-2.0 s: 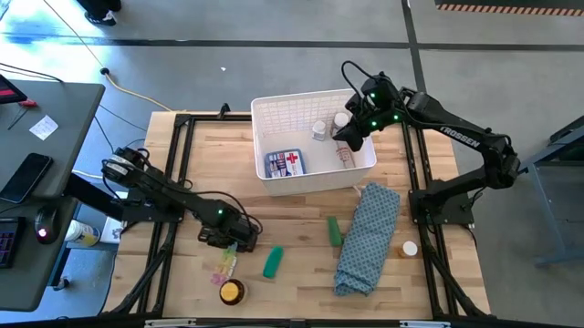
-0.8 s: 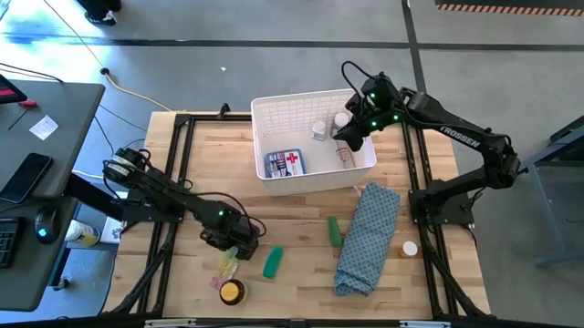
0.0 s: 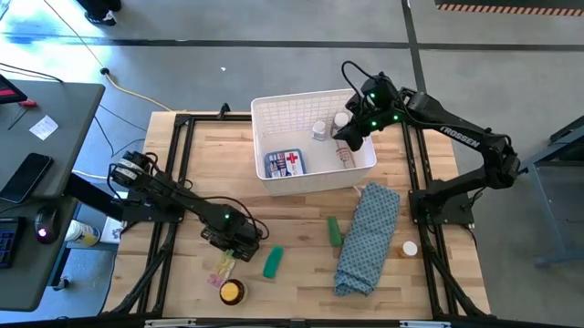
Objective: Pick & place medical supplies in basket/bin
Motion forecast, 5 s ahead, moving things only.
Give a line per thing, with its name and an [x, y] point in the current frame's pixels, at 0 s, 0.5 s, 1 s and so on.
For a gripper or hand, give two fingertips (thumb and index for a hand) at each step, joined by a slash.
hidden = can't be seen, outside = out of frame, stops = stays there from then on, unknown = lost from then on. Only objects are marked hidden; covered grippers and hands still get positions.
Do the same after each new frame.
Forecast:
rainbow pill organizer: [224, 265] [223, 261] [231, 212] [229, 144] [258, 97] [297, 112] [290, 124] [291, 130] [293, 138] stops
hand on the left: outside outside outside outside outside outside [261, 323]/[254, 312] [260, 322]/[256, 306] [258, 323]/[253, 301] [258, 324]/[252, 300] [248, 325]/[240, 311]
robot's left gripper: [224, 249]/[236, 256] [220, 247]/[233, 254] [228, 211]/[239, 215] [227, 138]/[236, 143] [257, 93]/[267, 102] [293, 108]/[302, 117] [289, 119]/[294, 131] [289, 124]/[292, 137] [287, 120]/[290, 138] [282, 109]/[288, 127] [291, 77]/[300, 92]
robot's right gripper: [334, 137]/[336, 134] [334, 138]/[336, 134] [333, 140]/[335, 136] [328, 121]/[331, 118] [328, 108]/[332, 107] [331, 120]/[335, 119] [337, 126]/[340, 125] [337, 127]/[341, 125] [337, 128]/[341, 126] [339, 128]/[342, 125] [329, 130]/[333, 127]

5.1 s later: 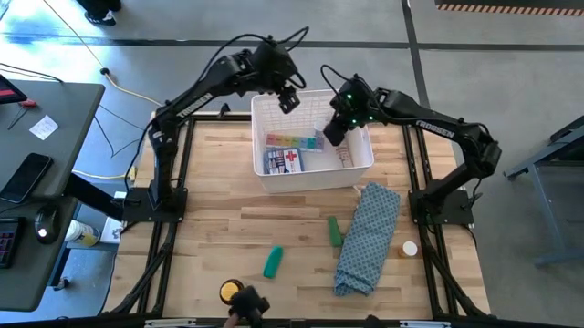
hand on the right: outside outside outside [339, 326]/[349, 320] [339, 326]/[349, 318] [335, 324]/[342, 312] [333, 322]/[340, 308] [338, 322]/[347, 307] [346, 322]/[356, 308] outside outside
robot's left gripper: [286, 76]/[296, 91] [271, 76]/[278, 85] [249, 77]/[251, 80] [247, 81]/[250, 85] [246, 84]/[247, 86] [243, 84]/[245, 87] [243, 83]/[245, 86] [246, 80]/[247, 81] [247, 77]/[249, 80] [246, 86]/[248, 89] [252, 97]/[253, 100]
robot's right gripper: [326, 128]/[328, 125] [315, 140]/[316, 140] [329, 149]/[329, 149] [320, 143]/[320, 143] [321, 145]/[321, 145] [312, 142]/[312, 142] [307, 132]/[307, 132] [315, 118]/[315, 118] [318, 108]/[319, 107] [320, 112]/[326, 107] [315, 169]/[319, 162]

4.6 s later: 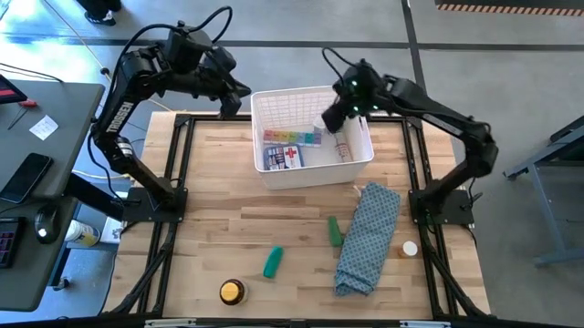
robot's left gripper: [249, 90]/[251, 93] [248, 97]/[250, 100] [239, 101]/[241, 104] [240, 101]/[242, 104] [241, 100]/[243, 103] [240, 97]/[242, 100] [244, 112]/[246, 114] [249, 155]/[250, 159] [228, 168]/[228, 172] [235, 169]/[235, 172] [241, 170]/[242, 174]
robot's right gripper: [322, 116]/[328, 111] [311, 176]/[315, 169] [298, 179]/[306, 174] [295, 160]/[303, 157] [291, 160]/[298, 155] [295, 158]/[302, 152] [333, 190]/[340, 182] [324, 209]/[332, 204] [326, 225]/[334, 221] [325, 210]/[336, 206] [331, 225]/[342, 221]

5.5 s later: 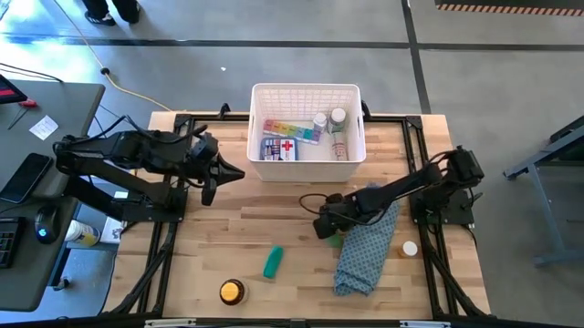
olive green inhaler: [334, 233] [316, 192] [297, 150] [312, 133] [318, 148] [306, 154] [304, 157] [305, 160] [307, 160] stops
robot's left gripper: [245, 172]/[245, 176] [244, 172]/[245, 176] [245, 172]/[245, 176] [245, 172]/[245, 176] [245, 173]/[245, 176] [245, 174]/[245, 178] [243, 176]/[244, 179] [234, 176]/[235, 179] [236, 189]/[236, 192] [255, 224]/[263, 233] [268, 247]/[284, 257]
robot's right gripper: [325, 231]/[334, 228] [324, 233]/[328, 232] [292, 146]/[294, 145] [307, 130]/[311, 129] [314, 150]/[318, 150] [316, 158]/[321, 158] [311, 153]/[323, 151] [306, 139]/[317, 137] [302, 191]/[312, 186] [319, 227]/[327, 219] [361, 240]/[367, 228]

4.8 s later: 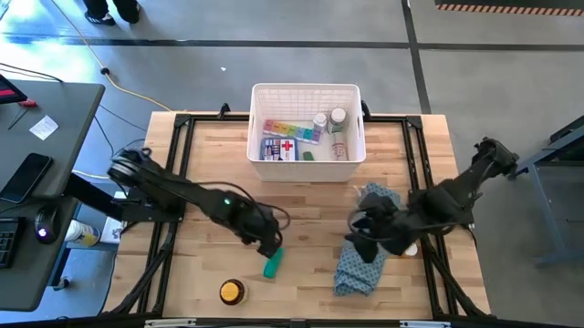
teal inhaler: [273, 261] [273, 261] [272, 264] [273, 267] [281, 259] [301, 199] [321, 138] [324, 134] [323, 145] [323, 154] [327, 156]
robot's left gripper: [255, 238]/[270, 249] [267, 252]/[282, 260] [270, 258]/[284, 265] [270, 258]/[280, 264] [284, 261]/[289, 264] [339, 186]/[342, 191] [324, 120]/[329, 121] [321, 135]/[327, 136] [322, 139]/[328, 141] [319, 148]/[325, 149] [317, 152]/[331, 154]
robot's right gripper: [346, 237]/[353, 226] [377, 246]/[382, 233] [378, 247]/[383, 233] [378, 246]/[383, 232] [378, 246]/[383, 233] [370, 234]/[376, 221] [359, 179]/[368, 171] [360, 155]/[371, 149] [360, 155]/[371, 150] [358, 157]/[368, 151] [357, 159]/[368, 153]

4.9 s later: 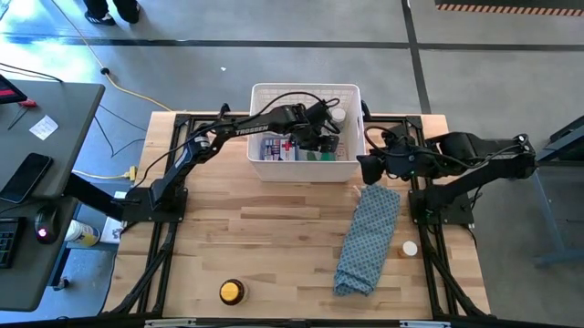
robot's left gripper: [317, 150]/[329, 152] [326, 142]/[341, 145] [323, 126]/[334, 132] [295, 168]/[305, 180] [285, 190]/[294, 205] [276, 175]/[285, 189] stops
robot's right gripper: [357, 158]/[368, 152] [372, 186]/[382, 179] [393, 228]/[400, 217] [403, 242]/[411, 230] [403, 251]/[414, 238] [404, 256]/[415, 243] [404, 253]/[414, 242] [404, 255]/[413, 243] [404, 255]/[414, 245] [405, 257]/[413, 249] [404, 263]/[411, 254]

